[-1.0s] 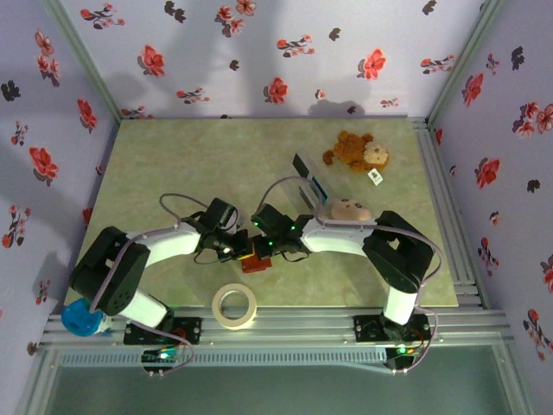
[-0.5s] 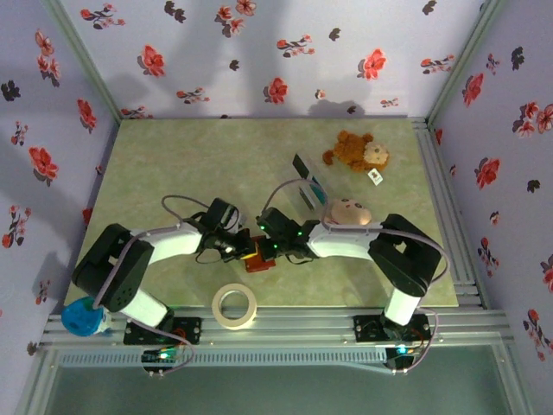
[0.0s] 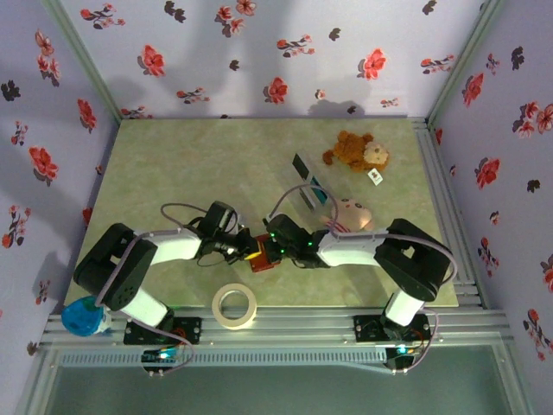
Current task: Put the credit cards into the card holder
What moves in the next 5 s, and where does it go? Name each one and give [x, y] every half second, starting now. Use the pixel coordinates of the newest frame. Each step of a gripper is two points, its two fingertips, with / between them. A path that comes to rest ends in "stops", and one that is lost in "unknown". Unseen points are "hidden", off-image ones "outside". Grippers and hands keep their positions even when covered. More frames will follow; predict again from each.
red leather card holder: [262, 252] [262, 252] [262, 252] [262, 252] [262, 252] [262, 252] [262, 252] [258, 250] [253, 248] stops
robot's left gripper: [260, 253]/[260, 252] [260, 252]/[261, 252] [260, 252]/[260, 252] [260, 252]/[260, 251] [260, 252]/[260, 252] [259, 252]/[260, 251] [259, 251]/[259, 251] [248, 244]/[248, 244] [218, 202]/[230, 196] [159, 210]/[193, 207] [148, 211]/[179, 209]
robot's right gripper: [268, 245]/[268, 245] [269, 245]/[269, 245] [267, 245]/[267, 245] [265, 245]/[265, 245] [265, 247]/[265, 247] [266, 248]/[266, 248] [267, 249]/[267, 249] [265, 249]/[270, 247] [281, 200]/[307, 190] [391, 192]/[424, 206] [383, 207]/[414, 215]

